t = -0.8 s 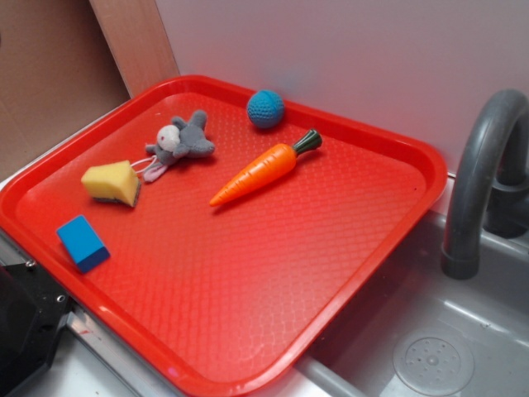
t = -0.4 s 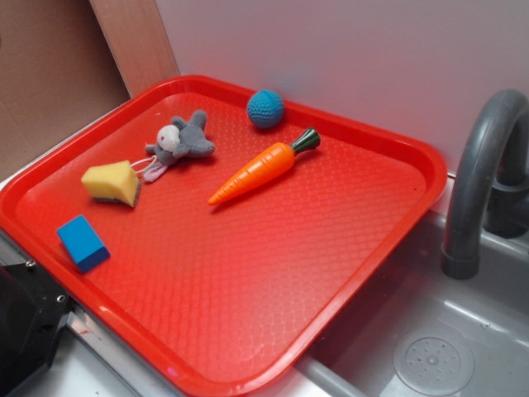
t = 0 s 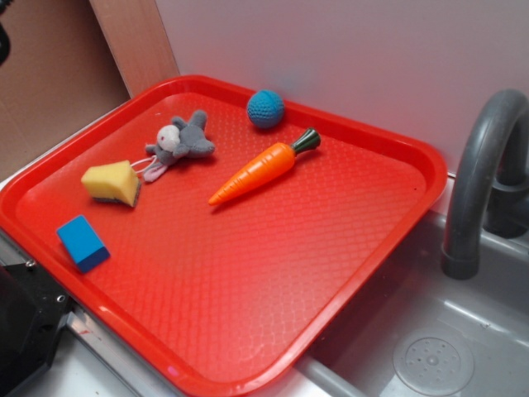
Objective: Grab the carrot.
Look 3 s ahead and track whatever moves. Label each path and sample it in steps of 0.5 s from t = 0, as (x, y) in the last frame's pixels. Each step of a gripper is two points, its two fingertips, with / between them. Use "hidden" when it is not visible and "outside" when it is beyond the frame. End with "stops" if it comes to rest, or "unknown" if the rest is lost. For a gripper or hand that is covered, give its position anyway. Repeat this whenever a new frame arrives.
orange toy carrot: (264, 167) (264, 167) (264, 167) (264, 167) (264, 167) (234, 124) (216, 98)
robot's right gripper: outside (50, 29)/(93, 41) (173, 70)/(221, 88) (232, 151)/(272, 177) (244, 168)/(279, 191) (232, 167)/(258, 186) (168, 65)/(200, 73)

